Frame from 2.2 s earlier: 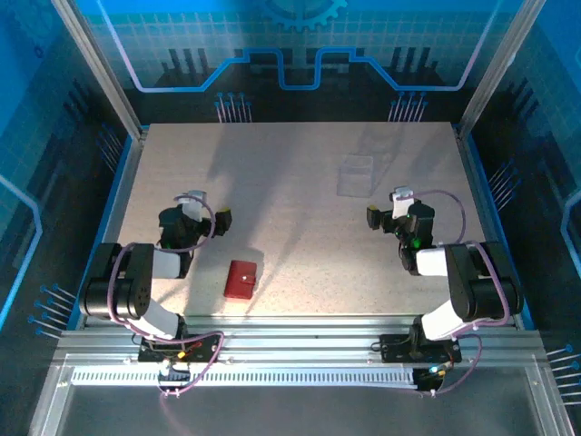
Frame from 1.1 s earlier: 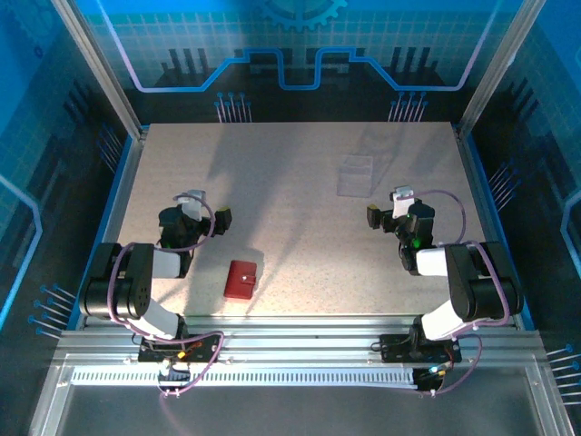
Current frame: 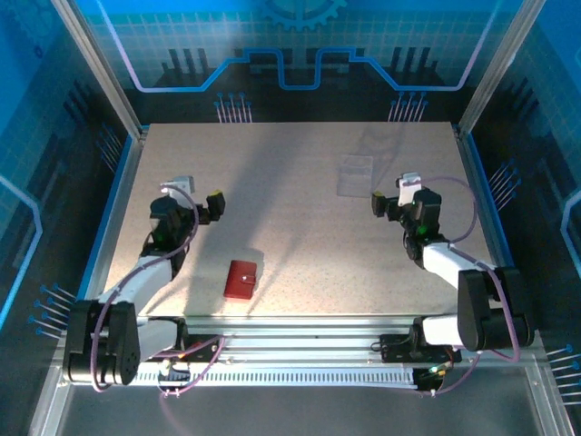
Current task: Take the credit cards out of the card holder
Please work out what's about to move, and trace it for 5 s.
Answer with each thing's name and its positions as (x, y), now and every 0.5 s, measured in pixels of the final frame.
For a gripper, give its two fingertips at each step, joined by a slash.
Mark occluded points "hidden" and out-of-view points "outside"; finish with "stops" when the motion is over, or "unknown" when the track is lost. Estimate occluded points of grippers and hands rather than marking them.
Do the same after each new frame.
clear acrylic card stand: (355, 176) (355, 176) (355, 176) (355, 176) (355, 176) (354, 176) (351, 179) (335, 189) (315, 200) (310, 202) (310, 202)
robot's left gripper: (184, 189)/(215, 188) (185, 178)/(215, 171) (189, 189)/(219, 185) (187, 201)/(217, 197) (187, 204)/(217, 200) (186, 206)/(216, 202) (186, 206)/(216, 202) (186, 207)/(216, 202) (189, 207)/(219, 203) stops
robot's right gripper: (388, 194)/(421, 189) (388, 166)/(416, 164) (379, 161)/(399, 160) (378, 159)/(389, 159) (375, 160)/(384, 160) (375, 160)/(381, 160) (375, 162)/(378, 162) (357, 174)/(358, 174) (338, 182)/(339, 182) (335, 183)/(337, 182) (333, 184)/(337, 184)

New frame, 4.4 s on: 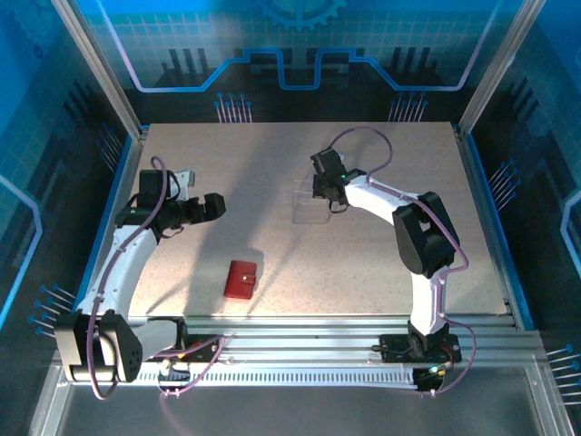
red leather card holder: (241, 280) (241, 280) (241, 280) (241, 280) (241, 280) (241, 280) (242, 277) (253, 271) (276, 263) (281, 262) (284, 261)
robot's left gripper: (191, 207)/(220, 202) (191, 207)/(220, 202) (191, 208)/(220, 203) (218, 222)/(247, 217) (223, 264)/(255, 263) (225, 276)/(257, 276) (227, 277)/(255, 278) (240, 265)/(264, 265) (269, 262)/(293, 262) (270, 259)/(299, 256) (270, 263)/(298, 257)
robot's right gripper: (335, 183)/(336, 182) (334, 184)/(337, 184) (332, 182)/(337, 182) (331, 181)/(339, 180) (333, 195)/(342, 194) (333, 199)/(343, 197) (335, 197)/(345, 195) (335, 197)/(346, 196) (337, 198)/(349, 196) (338, 199)/(350, 197) (330, 206)/(342, 204)

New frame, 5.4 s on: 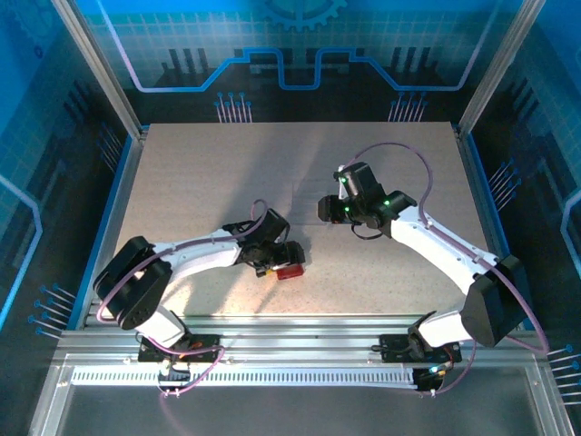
robot's left gripper: (277, 264)/(301, 258) (271, 255)/(285, 247) (279, 253)/(282, 250) (277, 255)/(278, 253) stops
robot's right gripper: (330, 206)/(342, 204) (321, 217)/(333, 216) (307, 237)/(317, 234) (296, 245)/(306, 242) (293, 250)/(302, 246) (294, 254)/(303, 249) (294, 254)/(303, 249) (297, 252)/(302, 249) (299, 249)/(300, 248) (300, 248)/(301, 247) (308, 245)/(309, 245)

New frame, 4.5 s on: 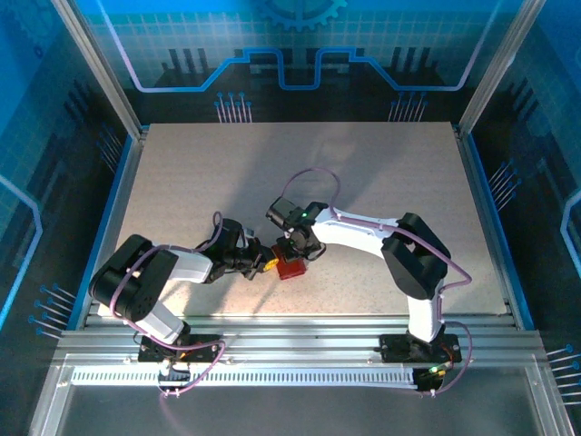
blue credit card: hidden hidden hidden (295, 258) (282, 260) (286, 261) stops
robot's left gripper: (278, 256)/(278, 255) (276, 257)/(277, 256) (266, 243)/(269, 239) (260, 240)/(263, 237) (263, 245)/(266, 241) (290, 245)/(294, 243) (303, 250)/(307, 248) (309, 252)/(313, 250) (311, 250)/(315, 248) (311, 253)/(314, 250) (297, 243)/(300, 240)
robot's right gripper: (300, 248)/(301, 247) (308, 245)/(309, 245) (309, 235)/(310, 235) (303, 230)/(303, 230) (297, 230)/(297, 230) (316, 235)/(317, 235) (335, 242)/(335, 242) (335, 245)/(344, 245) (322, 232)/(331, 232) (316, 243)/(323, 244) (322, 251)/(326, 251)

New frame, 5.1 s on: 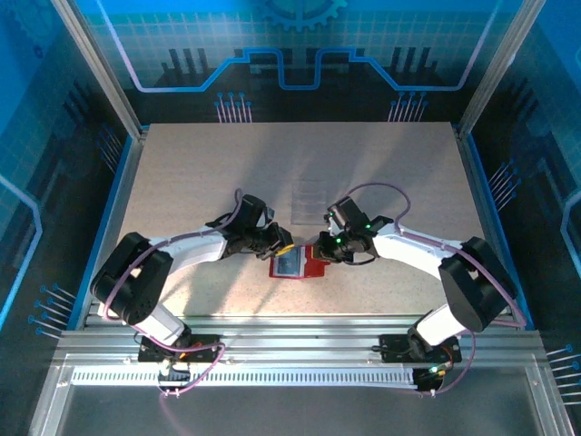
robot's left gripper: (291, 243)/(295, 240) (280, 248)/(284, 245) (281, 248)/(286, 244) (288, 252)/(293, 249) (295, 250)/(300, 247) (295, 251)/(300, 248) (297, 246)/(301, 243) (296, 247)/(300, 245) (294, 252)/(298, 250) (293, 252)/(296, 250) (291, 255)/(294, 253)
robot's right gripper: (321, 251)/(324, 251) (322, 258)/(325, 258) (330, 259)/(333, 259) (330, 256)/(333, 255) (325, 251)/(328, 250) (325, 260)/(329, 259) (314, 249)/(319, 248) (320, 257)/(325, 257) (319, 256)/(324, 256) (309, 249)/(314, 249) (304, 252)/(310, 252)

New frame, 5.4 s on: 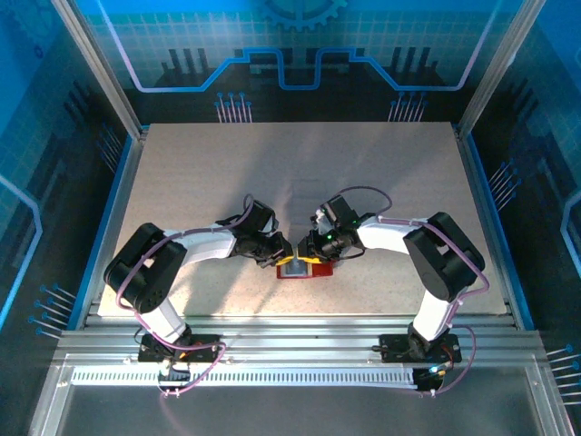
blue credit card: (296, 261) (296, 261) (297, 261) (298, 261) (298, 261) (298, 261) (298, 261) (304, 260) (311, 260) stops
robot's right gripper: (303, 254)/(310, 255) (306, 255)/(313, 256) (309, 252)/(316, 252) (314, 255)/(319, 256) (313, 257)/(317, 258) (311, 258)/(314, 259) (311, 258)/(313, 258) (317, 256)/(318, 257) (325, 256)/(326, 256) stops

